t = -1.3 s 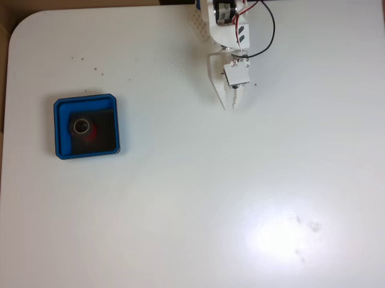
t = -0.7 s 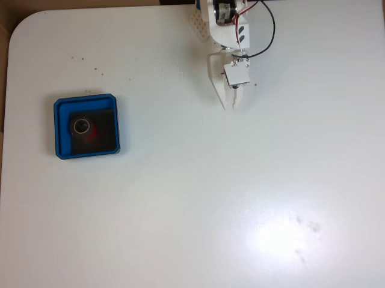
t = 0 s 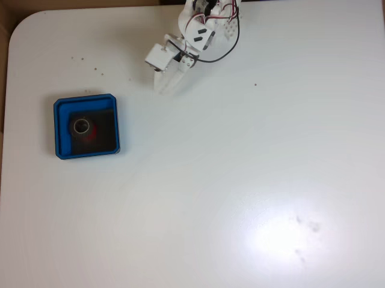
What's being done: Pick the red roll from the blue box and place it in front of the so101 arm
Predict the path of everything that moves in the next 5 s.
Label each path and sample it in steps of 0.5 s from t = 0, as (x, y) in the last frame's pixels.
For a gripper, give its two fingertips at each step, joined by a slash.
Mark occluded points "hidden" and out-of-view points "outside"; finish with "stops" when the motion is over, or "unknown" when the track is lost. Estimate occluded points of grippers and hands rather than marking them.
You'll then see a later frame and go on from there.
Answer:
red tape roll: (83, 128) (83, 128) (83, 128) (83, 128) (83, 128) (85, 128) (88, 126) (88, 126) (70, 119) (132, 123) (181, 121)
gripper: (156, 92)/(156, 92) (136, 79)/(136, 79) (94, 110)/(94, 110) (79, 127)/(79, 127) (80, 129)/(80, 136) (86, 130)/(86, 138) (91, 130)/(91, 138) (91, 130)/(91, 131) (76, 128)/(76, 129) (126, 133)/(126, 134) (187, 124)/(188, 125)

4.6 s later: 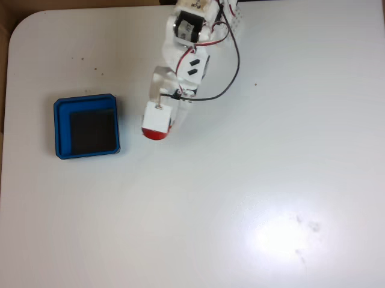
red tape roll: (156, 125) (190, 119) (196, 121) (196, 127) (195, 130) (194, 133) stops
gripper: (158, 134)/(159, 134) (195, 126)/(195, 127) (203, 128)/(203, 128) (202, 132)/(202, 133) (202, 134)/(202, 134) (201, 134)/(203, 136) (202, 115)/(205, 116) (208, 102)/(211, 103) (209, 110)/(212, 111) (231, 110)/(234, 110) (230, 110)/(230, 110)

